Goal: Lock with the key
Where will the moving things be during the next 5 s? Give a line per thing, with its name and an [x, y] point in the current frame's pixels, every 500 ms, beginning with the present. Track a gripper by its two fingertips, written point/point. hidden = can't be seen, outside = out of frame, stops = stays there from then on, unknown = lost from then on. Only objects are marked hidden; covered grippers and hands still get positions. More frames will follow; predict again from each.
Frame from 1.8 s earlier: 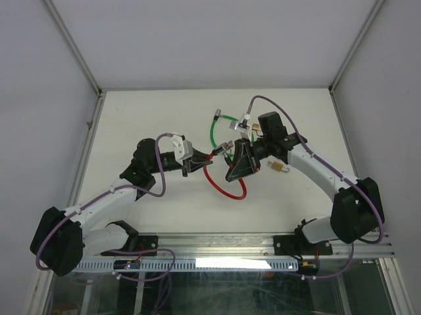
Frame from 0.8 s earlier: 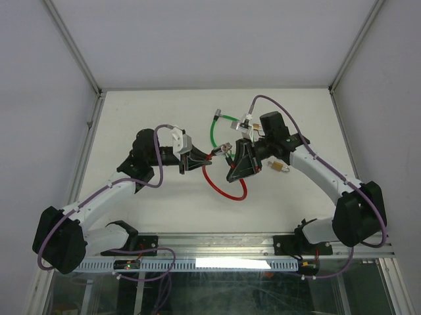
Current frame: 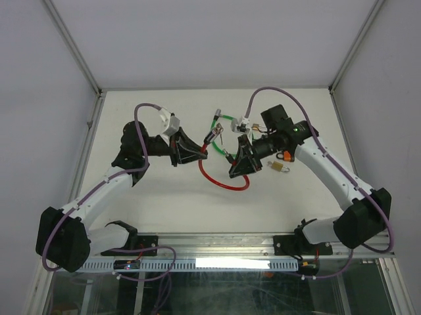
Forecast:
red cable lock: [223, 163] [221, 165] [223, 169] [225, 173] [226, 175] [227, 175] [228, 176] [228, 179] stops
small silver keys: [220, 131] [214, 122] [221, 130] [224, 136] [226, 138] [227, 138] [227, 140] [226, 144] stops
robot's left gripper: [208, 154]/[208, 156] [206, 162]/[206, 163] [211, 172]/[211, 172] [212, 177]/[212, 178] [214, 180]/[215, 181] [215, 180]/[215, 181] [216, 181]/[216, 182] [214, 185]/[214, 185] stops
robot's right gripper: [230, 175]/[230, 173] [230, 174]/[230, 172] [227, 166]/[228, 164] [230, 161]/[231, 159] [231, 162]/[231, 160] [230, 164]/[230, 161] [232, 161]/[232, 159] [233, 166]/[233, 164] stops

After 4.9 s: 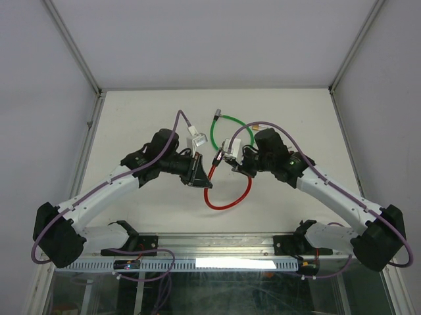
red cable lock: [227, 179] [227, 179] [226, 179] [227, 180] [227, 180] [228, 180] [226, 174] [223, 171] [223, 174] stops
small silver keys: [224, 146] [224, 146] [224, 146] [225, 147] [227, 148] [229, 149] [230, 145] [231, 143] [231, 146] [232, 149] [237, 150]
robot's left gripper: [212, 186]/[212, 186] [211, 185]/[212, 185] [211, 184]/[212, 185] [211, 185]/[212, 185] [213, 186]/[214, 187] [213, 185]/[214, 185] [213, 180]/[215, 182] [214, 172]/[217, 175] [215, 170]/[218, 172] [218, 175]/[218, 176] [221, 175]/[222, 176]
robot's right gripper: [233, 168]/[233, 165] [233, 167]/[233, 165] [232, 167]/[233, 165] [232, 168]/[233, 166] [231, 169]/[232, 167] [230, 168]/[231, 166] [228, 165]/[229, 163] [226, 162]/[227, 160] [225, 165]/[226, 162] [226, 169]/[227, 167] [227, 166]/[228, 164]

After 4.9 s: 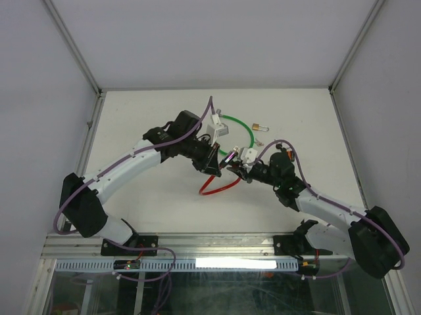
robot's right gripper: [227, 166]/[227, 164] [229, 170]/[230, 167] [235, 173]/[236, 171] [240, 170]/[240, 168] [229, 178]/[230, 175] stops

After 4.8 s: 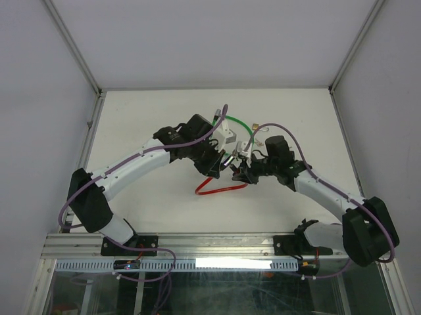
robot's right gripper: [232, 177]/[232, 175] [232, 177]/[233, 175] [232, 178]/[233, 176] [233, 171]/[234, 169] [234, 172]/[234, 170] [235, 175]/[236, 169] [242, 183]/[245, 166] [256, 167]/[262, 151] [246, 146]/[249, 142] [238, 152]/[239, 150] [236, 150]/[237, 149]

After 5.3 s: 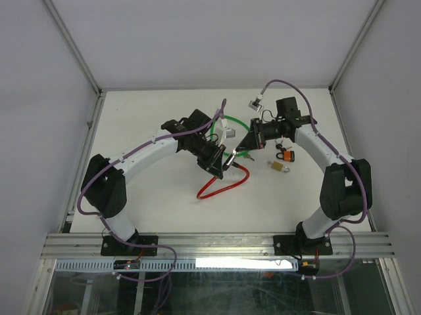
small silver keys: [236, 152] [238, 158] [242, 162] [240, 159] [239, 158] [239, 158] [239, 158] [239, 158] [240, 160] [243, 162] [244, 161]
robot's right gripper: [236, 149]/[237, 149] [240, 156]/[240, 156] [243, 160]/[243, 159] [254, 160]/[251, 148] [258, 166]/[255, 147] [254, 161]/[250, 145] [248, 157]/[248, 139] [238, 156]/[238, 150] [238, 156]/[238, 156] [243, 160]/[243, 160] [249, 156]/[249, 156]

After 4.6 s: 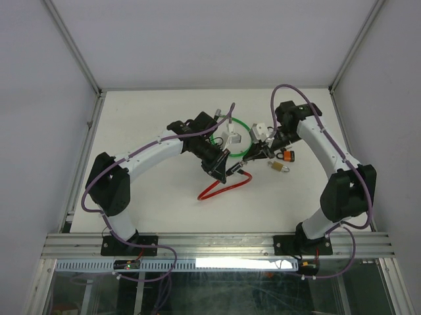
small silver keys: [244, 162] [244, 160] [243, 161] [243, 163] [243, 164] [244, 167] [247, 170] [247, 168] [247, 170] [250, 170] [253, 170]
robot's left gripper: [224, 181]/[225, 182] [228, 174]/[229, 175] [223, 184]/[224, 185] [223, 185]/[224, 186] [223, 185]/[224, 186] [223, 186]/[223, 187] [225, 184]/[226, 185] [224, 183]/[224, 184] [223, 188]/[224, 189] [224, 182]/[224, 183] [227, 185]/[227, 186]
robot's right gripper: [244, 160]/[244, 159] [251, 152]/[251, 152] [259, 145]/[259, 145] [250, 155]/[248, 143] [241, 162]/[239, 154] [241, 165]/[241, 165] [246, 167]/[246, 167] [245, 165]/[245, 165] [245, 169]/[245, 169] [249, 165]/[249, 165] [252, 167]/[252, 167]

